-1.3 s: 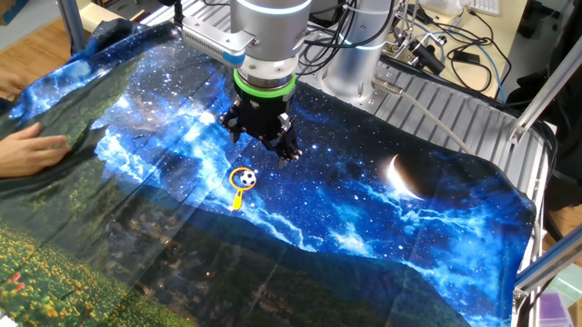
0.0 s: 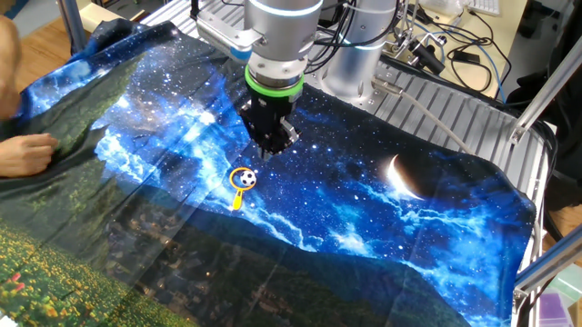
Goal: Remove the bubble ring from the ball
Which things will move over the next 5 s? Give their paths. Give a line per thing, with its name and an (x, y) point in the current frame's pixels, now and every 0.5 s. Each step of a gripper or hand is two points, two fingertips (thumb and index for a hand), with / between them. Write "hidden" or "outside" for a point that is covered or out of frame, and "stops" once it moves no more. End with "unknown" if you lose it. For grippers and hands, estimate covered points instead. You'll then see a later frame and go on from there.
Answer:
human hand on the right: (2, 114)/(11, 119) (18, 153)/(31, 171) (172, 159)/(196, 148) (231, 179)/(247, 169) (232, 181)/(247, 171) (232, 183)/(247, 173) (225, 171)/(241, 164) (129, 150)/(147, 157) (7, 150)/(23, 169) (13, 147)/(28, 168) (13, 147)/(28, 168)
gripper: (268, 157)/(263, 154) (256, 165)/(256, 165) (243, 171)/(240, 169) (249, 179)/(231, 172) (253, 183)/(235, 176) (256, 181)/(239, 173) (254, 184)/(239, 174) (242, 198)/(230, 189) (239, 195)/(226, 185) stops

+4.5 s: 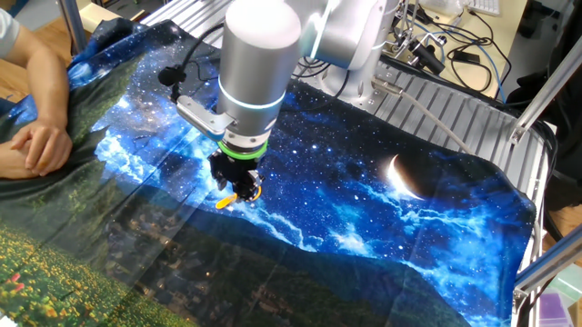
yellow bubble ring with handle: (240, 193) (240, 193) (240, 193) (240, 193) (240, 193) (240, 193) (239, 193) (239, 193) (250, 197) (260, 201) (260, 202)
human hand on the right: (13, 147)/(28, 168) (13, 147)/(28, 168) (13, 147)/(28, 168) (13, 147)/(28, 168) (13, 147)/(28, 168) (13, 147)/(28, 168) (13, 147)/(28, 168) (13, 147)/(28, 168) (14, 147)/(29, 168) (15, 146)/(30, 167) (132, 162)/(150, 166)
gripper: (238, 198)/(225, 188) (238, 199)/(224, 189) (233, 197)/(226, 192) (233, 197)/(226, 192) (233, 199)/(226, 194) (234, 198)/(227, 193) (234, 199)/(227, 194) (232, 196)/(228, 194) (239, 191)/(236, 188) (254, 196)/(251, 193) (268, 204)/(256, 192)

